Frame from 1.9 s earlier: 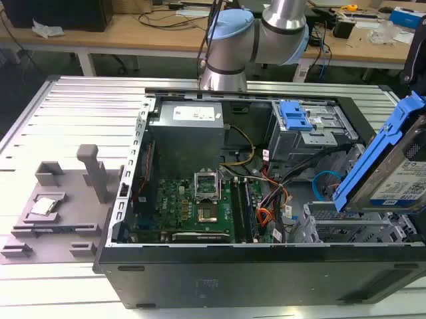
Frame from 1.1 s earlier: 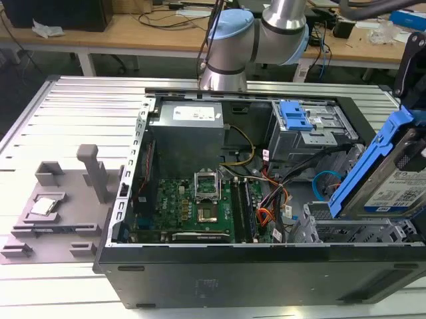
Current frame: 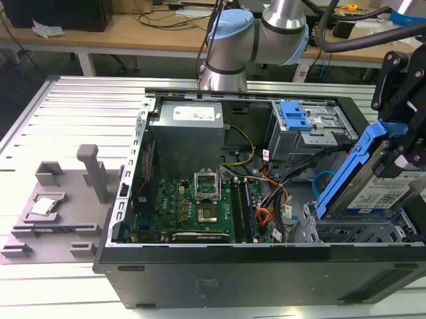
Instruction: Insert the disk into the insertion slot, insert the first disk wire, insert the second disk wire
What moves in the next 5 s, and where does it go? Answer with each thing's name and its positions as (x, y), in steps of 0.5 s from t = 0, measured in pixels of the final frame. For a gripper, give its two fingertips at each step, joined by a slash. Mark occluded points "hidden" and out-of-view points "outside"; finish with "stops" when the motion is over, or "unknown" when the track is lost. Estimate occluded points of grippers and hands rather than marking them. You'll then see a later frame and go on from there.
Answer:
hard disk in blue caddy: (375, 180) (372, 183) (369, 186) (365, 189) (363, 192) (361, 195) (359, 197) (353, 205) (347, 212) (341, 220) (336, 226)
gripper: (372, 155)/(383, 174) (364, 152)/(375, 170) (360, 159)/(370, 177) (358, 162)/(368, 180) (356, 165)/(366, 183) (353, 169)/(363, 187) (351, 172)/(360, 190) (351, 172)/(360, 190) (349, 168)/(363, 194) (349, 169)/(362, 194) (352, 176)/(358, 187)

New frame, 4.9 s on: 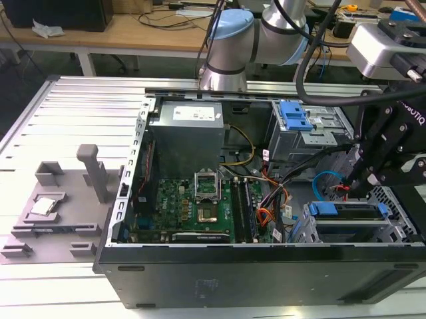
gripper: (351, 174)/(359, 189) (355, 181)/(355, 182) (355, 181)/(355, 182) (355, 181)/(355, 182) (359, 182)/(359, 183) (358, 186)/(358, 186) (363, 191)/(364, 191) (363, 193)/(363, 193) (363, 193)/(363, 193) (363, 193)/(363, 193) (360, 188)/(366, 198)

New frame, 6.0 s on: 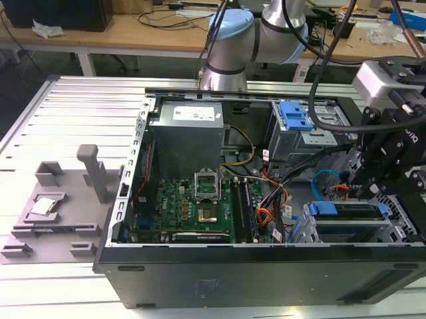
gripper: (356, 183)/(362, 195) (352, 185)/(358, 197) (353, 188)/(357, 196) (355, 191)/(357, 195) (358, 193)/(360, 197) (360, 196)/(362, 200) (360, 198)/(362, 202) (361, 199)/(363, 203) stops

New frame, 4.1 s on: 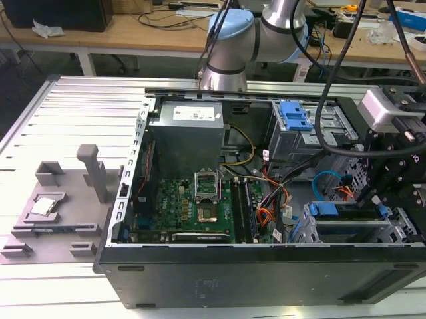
gripper: (361, 200)/(363, 204) (361, 201)/(363, 204) (361, 197)/(365, 205) (371, 185)/(374, 190) (380, 177)/(380, 178) (380, 177)/(380, 177) (380, 177)/(380, 177) (380, 177)/(380, 177) (376, 172)/(381, 180) (355, 169)/(359, 177) (344, 174)/(348, 181)

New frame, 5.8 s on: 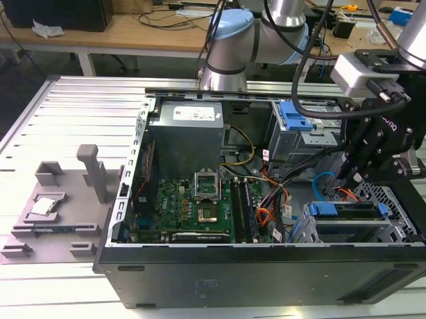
gripper: (341, 176)/(345, 184) (342, 179)/(344, 182) (342, 179)/(344, 182) (346, 179)/(348, 183) (348, 183)/(350, 186) (350, 187)/(352, 190) (351, 191)/(353, 194) (352, 195)/(354, 199) (350, 198)/(352, 202) stops

